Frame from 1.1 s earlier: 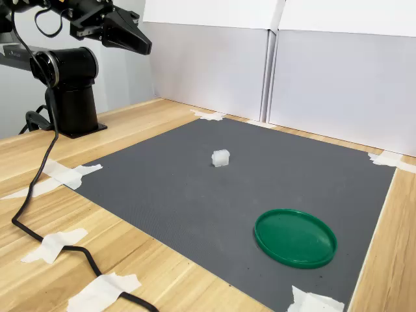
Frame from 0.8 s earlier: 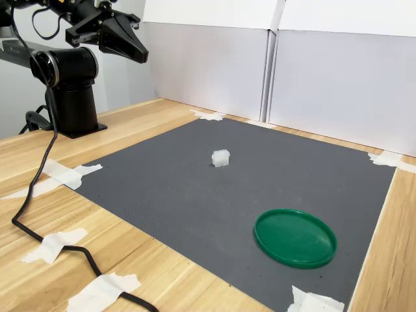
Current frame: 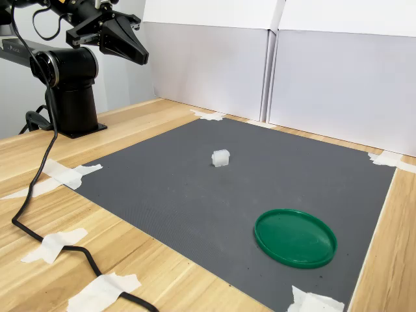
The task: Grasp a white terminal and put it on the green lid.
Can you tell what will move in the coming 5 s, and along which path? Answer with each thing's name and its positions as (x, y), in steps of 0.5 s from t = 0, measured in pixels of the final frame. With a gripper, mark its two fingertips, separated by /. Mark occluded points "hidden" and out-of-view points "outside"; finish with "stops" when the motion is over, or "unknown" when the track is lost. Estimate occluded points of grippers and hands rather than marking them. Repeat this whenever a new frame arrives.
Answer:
black robot gripper: (144, 60)/(147, 59) (148, 51)/(150, 49) (156, 34)/(156, 33) (164, 18)/(162, 17) (177, 66)/(173, 65) (204, 76)/(194, 73) (211, 92)/(198, 85) (227, 123)/(211, 114) (234, 144)/(217, 132) (228, 160)/(211, 147) (226, 165)/(213, 154)

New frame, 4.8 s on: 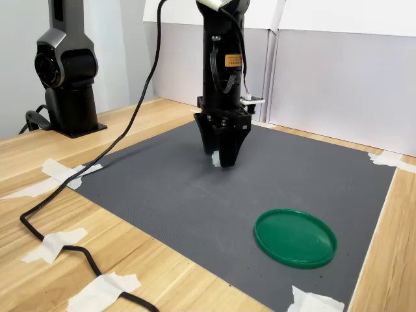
white plastic terminal: (220, 158) (220, 157) (226, 149) (240, 145) (253, 173) (266, 202) (276, 222) stops
black robot gripper: (228, 166)/(212, 153) (224, 164)/(216, 156) (229, 155)/(224, 149) (244, 151)/(239, 142) (261, 177)/(255, 164) (278, 204)/(270, 187) (291, 223)/(282, 203) outside outside outside (129, 72)/(133, 71)

